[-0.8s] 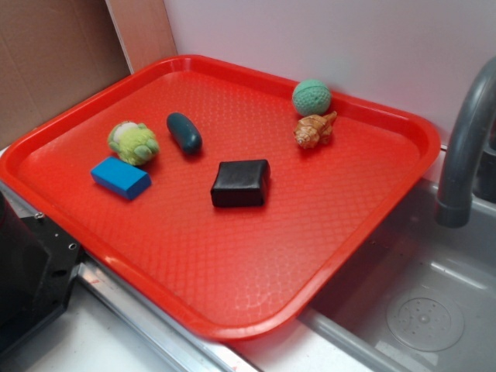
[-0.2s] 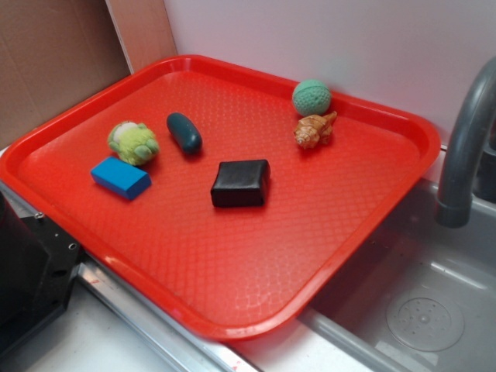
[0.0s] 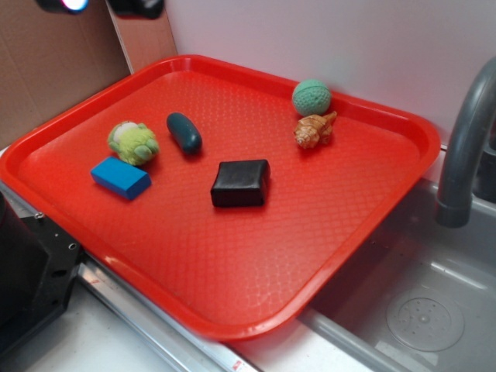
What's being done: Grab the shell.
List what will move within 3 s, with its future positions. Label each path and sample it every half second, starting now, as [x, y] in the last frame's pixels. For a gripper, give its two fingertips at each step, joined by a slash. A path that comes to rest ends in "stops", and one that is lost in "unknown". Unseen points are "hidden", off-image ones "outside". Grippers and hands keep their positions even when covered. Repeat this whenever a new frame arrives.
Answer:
brown conch shell: [314, 130] [314, 130] [314, 130] [314, 130] [319, 131] [309, 123] [253, 68]
green textured ball: [312, 98] [312, 98] [312, 98] [312, 98] [314, 99] [305, 96] [268, 86]
robot's right gripper: [87, 15]/[146, 19] [119, 29]/[183, 31] [181, 67]/[242, 74] [249, 105]/[304, 115] [295, 133]/[348, 139] [311, 138]/[352, 145] [252, 70]/[293, 75]

